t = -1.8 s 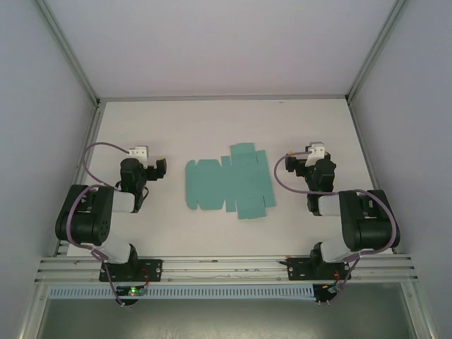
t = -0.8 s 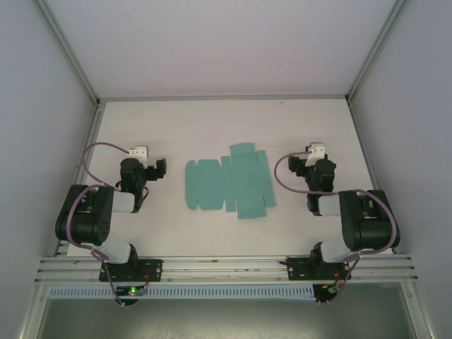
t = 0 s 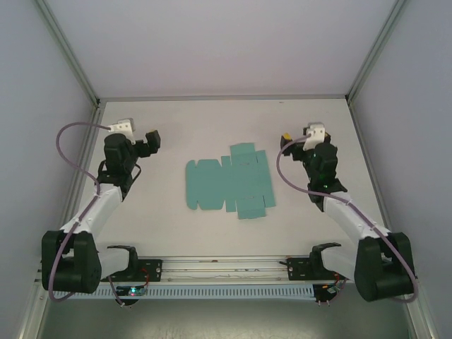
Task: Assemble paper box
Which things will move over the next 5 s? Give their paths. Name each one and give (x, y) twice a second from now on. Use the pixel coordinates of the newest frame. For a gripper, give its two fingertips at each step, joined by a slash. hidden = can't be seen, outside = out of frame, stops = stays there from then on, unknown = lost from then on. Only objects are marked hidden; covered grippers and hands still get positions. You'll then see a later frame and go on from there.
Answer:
teal paper box: (230, 182) (230, 182) (231, 180) (232, 176) (231, 161) (230, 149) (228, 156) (226, 169) (224, 181) stops
robot's left gripper: (130, 135)/(154, 131) (171, 176)/(192, 172) (180, 184)/(199, 179) (208, 174)/(212, 173) (208, 155)/(209, 155) (200, 148)/(200, 148) (171, 156)/(191, 152) (162, 164)/(185, 159) (185, 149)/(207, 145) (202, 151)/(216, 147) (212, 154)/(218, 150)
robot's right gripper: (288, 133)/(314, 132) (252, 163)/(263, 163) (259, 173)/(266, 174) (256, 170)/(263, 171) (263, 149)/(283, 151) (263, 157)/(269, 155) (264, 161)/(264, 161) (249, 160)/(249, 160) (240, 155)/(240, 155) stops

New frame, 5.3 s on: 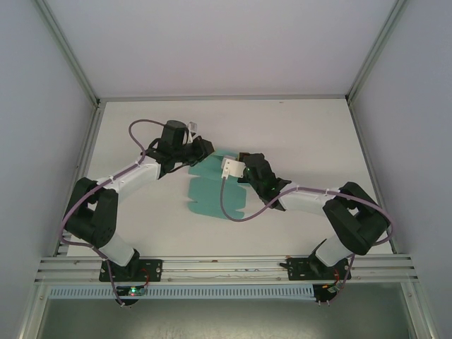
robot's left gripper: (215, 150)/(216, 149) (214, 154)/(223, 147) (167, 167)/(189, 161) (172, 170)/(193, 165) (189, 165)/(204, 164) (206, 166)/(208, 166) (198, 164)/(209, 165) (172, 163)/(193, 162) (151, 157)/(173, 148) (180, 159)/(193, 154) (193, 170)/(205, 171)
robot's right gripper: (238, 155)/(239, 155) (239, 157)/(239, 157) (250, 152)/(250, 151) (249, 155)/(249, 155) (247, 157)/(247, 157) (247, 159)/(247, 158) (248, 158)/(248, 158) (248, 157)/(248, 156) (238, 157)/(238, 157) stops

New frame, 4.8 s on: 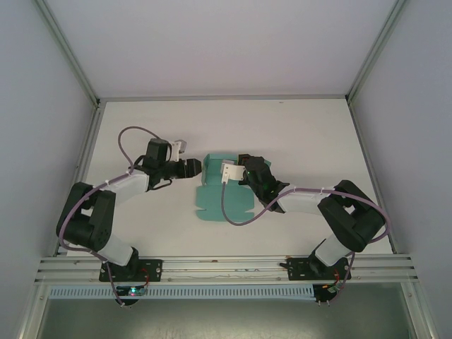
robot's left gripper: (191, 167)/(203, 166) (200, 167)/(210, 171) (202, 173)/(212, 179) (205, 171)/(216, 178) (214, 168)/(221, 173) (215, 165)/(215, 165) (218, 161)/(218, 162) (216, 160)/(216, 160) (209, 152)/(210, 153) (210, 157)/(211, 157) (208, 158)/(209, 158)
robot's right gripper: (239, 156)/(240, 156) (238, 157)/(238, 157) (239, 162)/(239, 162) (241, 163)/(241, 163) (242, 164)/(242, 163) (242, 164)/(242, 163) (242, 163)/(242, 163) (239, 163)/(240, 161) (238, 161)/(257, 140) (267, 144)/(295, 134) (250, 152)/(275, 141)

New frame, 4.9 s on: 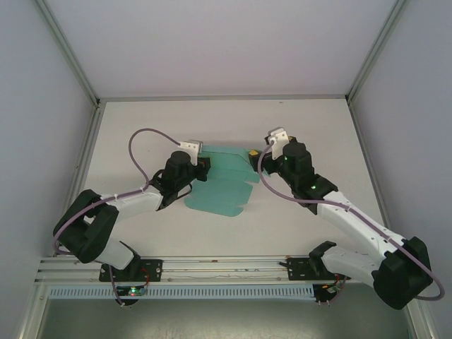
robot's right gripper: (254, 150)/(279, 140) (241, 151)/(266, 142) (248, 149)/(275, 145) (260, 170)/(286, 163) (256, 167)/(281, 160) (241, 166)/(264, 157) (242, 161)/(267, 152) (283, 153)/(309, 150) (252, 167)/(264, 159) (232, 170)/(244, 159) (235, 159)/(242, 155)

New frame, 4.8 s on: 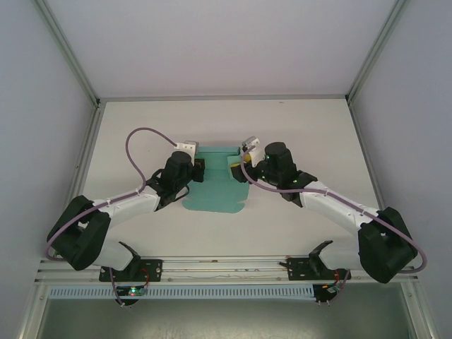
teal paper box: (217, 179) (220, 173) (223, 169) (225, 170) (225, 171) (226, 165) (226, 169) (223, 175) (221, 184) (221, 194) (227, 194)
robot's left gripper: (203, 159)/(204, 160) (201, 160)/(202, 160) (202, 157)/(203, 157) (206, 161)/(207, 161) (206, 161)/(207, 161) (207, 155)/(208, 155) (204, 157)/(206, 157) (203, 157)/(204, 157) (219, 164)/(220, 165) (223, 180)/(223, 181) (228, 175)/(229, 186)
robot's right gripper: (232, 165)/(242, 157) (239, 152)/(241, 151) (242, 145)/(243, 145) (244, 148)/(253, 146) (246, 148)/(247, 148) (250, 138)/(251, 138) (245, 145)/(258, 140) (245, 154)/(270, 142) (274, 152)/(301, 151) (281, 163)/(307, 163) (280, 168)/(304, 169)

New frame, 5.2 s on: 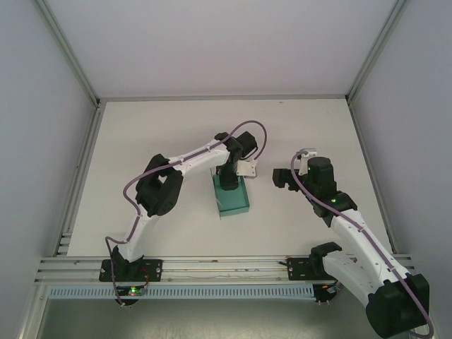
teal paper box: (230, 192) (230, 192) (230, 190) (232, 173) (240, 164) (245, 163) (248, 162) (246, 163) (244, 161) (244, 163) (246, 169)
robot's left gripper: (229, 174)/(231, 186) (231, 167)/(233, 182) (229, 174)/(230, 181) (227, 159)/(227, 159) (232, 135)/(233, 136) (228, 136)/(229, 136) (224, 134)/(234, 138) (224, 138)/(232, 141) (225, 137)/(226, 137) (216, 135)/(228, 140) (212, 137)/(237, 145)
robot's right gripper: (278, 169)/(302, 169) (276, 170)/(300, 169) (275, 171)/(299, 170) (272, 172)/(295, 172) (259, 159)/(279, 162) (260, 155)/(265, 156) (265, 150)/(265, 150) (265, 150)/(266, 150) (266, 150)/(267, 150) stops

